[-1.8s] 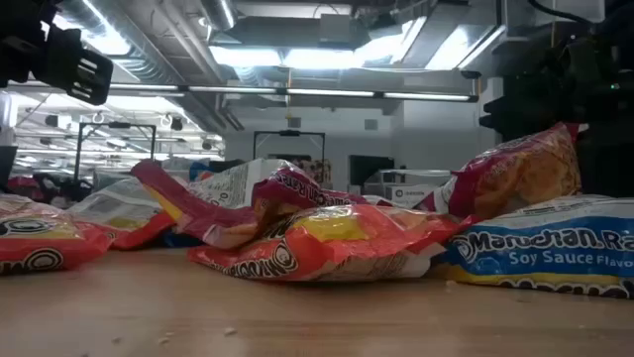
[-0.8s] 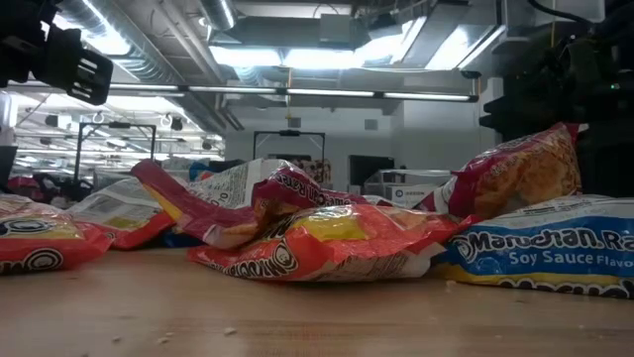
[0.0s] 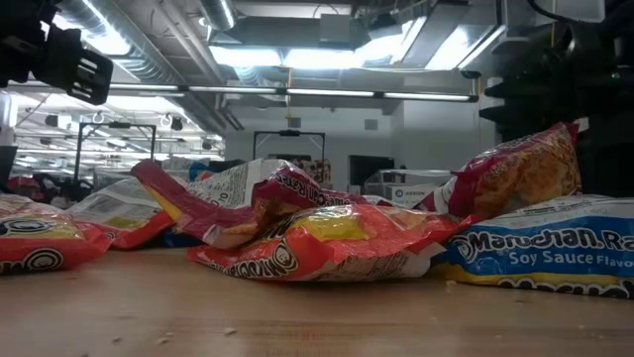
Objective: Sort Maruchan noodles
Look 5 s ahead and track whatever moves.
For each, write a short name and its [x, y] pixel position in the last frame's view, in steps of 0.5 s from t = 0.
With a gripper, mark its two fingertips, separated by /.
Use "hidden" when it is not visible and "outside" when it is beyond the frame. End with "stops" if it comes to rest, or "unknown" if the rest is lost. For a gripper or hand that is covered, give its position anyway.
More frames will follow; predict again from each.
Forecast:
robot's left gripper: [74, 36]/[32, 14] [113, 45]/[86, 38] outside outside outside outside [192, 19]/[195, 4] outside outside [163, 77]/[142, 48] [159, 164]/[135, 150]
robot's right gripper: [484, 95]/[480, 113] [480, 86]/[479, 109] [485, 56]/[480, 80] [493, 35]/[486, 60] [490, 43]/[485, 67] [481, 73]/[480, 94] [480, 77]/[479, 97] outside/[495, 10] [464, 19]/[464, 34] [453, 54]/[458, 77] [445, 90]/[448, 109]

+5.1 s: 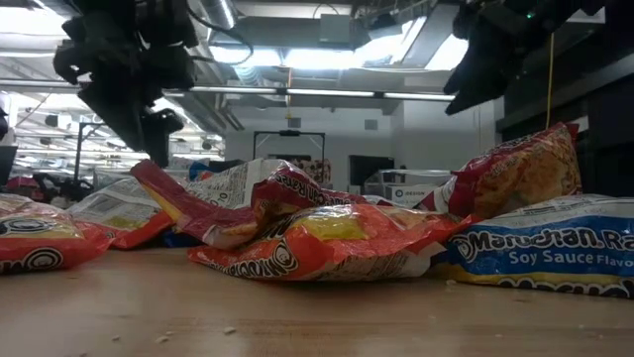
orange ramen packet with white back: [127, 213] [124, 214] [126, 217] [127, 218] [202, 161] [272, 113] [287, 147] [291, 174] hidden hidden hidden
robot's left gripper: [166, 166]/[141, 151] [145, 206]/[119, 190] [137, 212]/[130, 207] [146, 199]/[146, 199] [199, 133]/[199, 133] [263, 86]/[263, 86] [293, 130]/[293, 130] [298, 171]/[298, 171] [292, 174]/[301, 168] [294, 150]/[298, 148] [283, 178]/[283, 178]
robot's right gripper: [444, 95]/[447, 114] [443, 105]/[445, 124] stops

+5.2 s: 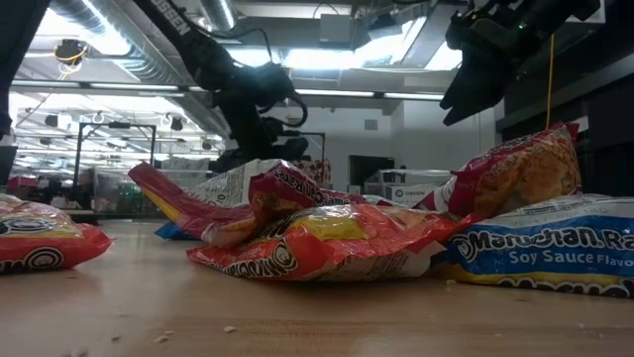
robot's left gripper: [278, 191]/[279, 191] [287, 161]/[287, 161] [263, 40]/[263, 40] [235, 36]/[235, 36] [232, 37]/[232, 37] [232, 37]/[232, 37] [231, 39]/[231, 39] [226, 42]/[226, 42] [228, 46]/[228, 46] [225, 49]/[225, 49] [224, 50]/[224, 50]
robot's right gripper: [441, 109]/[445, 124] [393, 79]/[405, 95] [309, 113]/[317, 117] [283, 162]/[284, 162] [288, 188]/[288, 188] [288, 163]/[288, 163] [284, 183]/[284, 183] [294, 195]/[294, 195] [278, 163]/[278, 163] [280, 200]/[280, 200] [281, 176]/[281, 176]

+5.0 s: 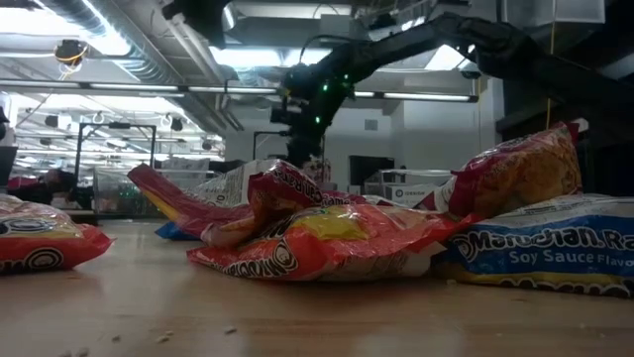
robot's left gripper: [224, 50]/[224, 50] [223, 50]/[223, 50] [223, 50]/[223, 50] [223, 51]/[223, 51] [219, 55]/[219, 55] [219, 67]/[219, 67] [220, 68]/[220, 68] [221, 68]/[221, 68] [221, 68]/[221, 68] [226, 63]/[226, 63] outside
robot's right gripper: [281, 176]/[281, 176] [279, 195]/[279, 195] [277, 188]/[277, 188] [280, 212]/[280, 212] [287, 205]/[287, 205] [285, 170]/[285, 170] [290, 197]/[290, 197] [319, 215]/[319, 215] [305, 212]/[305, 212] [324, 127]/[324, 127] [388, 2]/[388, 3]

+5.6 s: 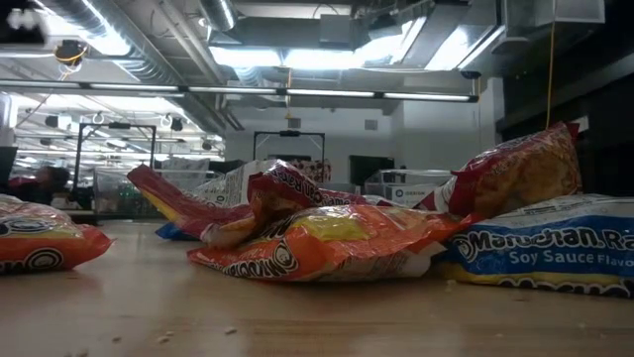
orange ramen packet: [38, 237] [31, 236] [19, 232] [13, 232] [10, 242] [8, 238] [20, 234] [32, 229] [57, 205] [133, 100] [241, 127]
robot's left gripper: outside outside outside outside outside outside outside outside outside [132, 59]/[132, 58] [242, 107]/[242, 107]
robot's right gripper: outside/[407, 3] [415, 5]/[408, 25] [413, 6]/[407, 25] [413, 6]/[407, 26] [413, 5]/[407, 25] [412, 5]/[407, 25] [412, 5]/[407, 26] [413, 6]/[408, 26] [403, 15]/[400, 30] [392, 10]/[389, 24] [392, 12]/[391, 26]

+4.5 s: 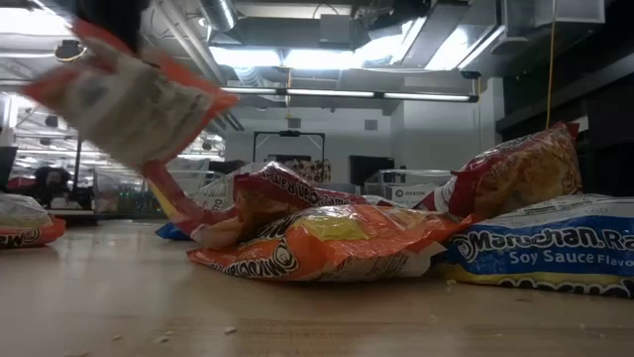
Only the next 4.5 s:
orange ramen packet: [133, 100] [241, 127] [277, 147] [295, 165] [313, 184] [318, 189] [318, 188] [317, 185] [318, 189] [319, 194]
robot's left gripper: [132, 59]/[132, 58] [242, 107]/[242, 107] [309, 116]/[309, 116] [317, 161]/[317, 161] [319, 177]/[319, 177] [318, 194]/[323, 193] [319, 177]/[325, 174] [304, 144]/[310, 141] [294, 182]/[295, 182] [301, 199]/[301, 199]
robot's right gripper: [392, 10]/[389, 24] [392, 12]/[391, 26] [391, 13]/[392, 28] [391, 12]/[392, 28] [391, 12]/[392, 28] [391, 12]/[392, 28] [391, 12]/[392, 27] [355, 87]/[359, 98] [337, 174]/[342, 177] [331, 168]/[334, 169]

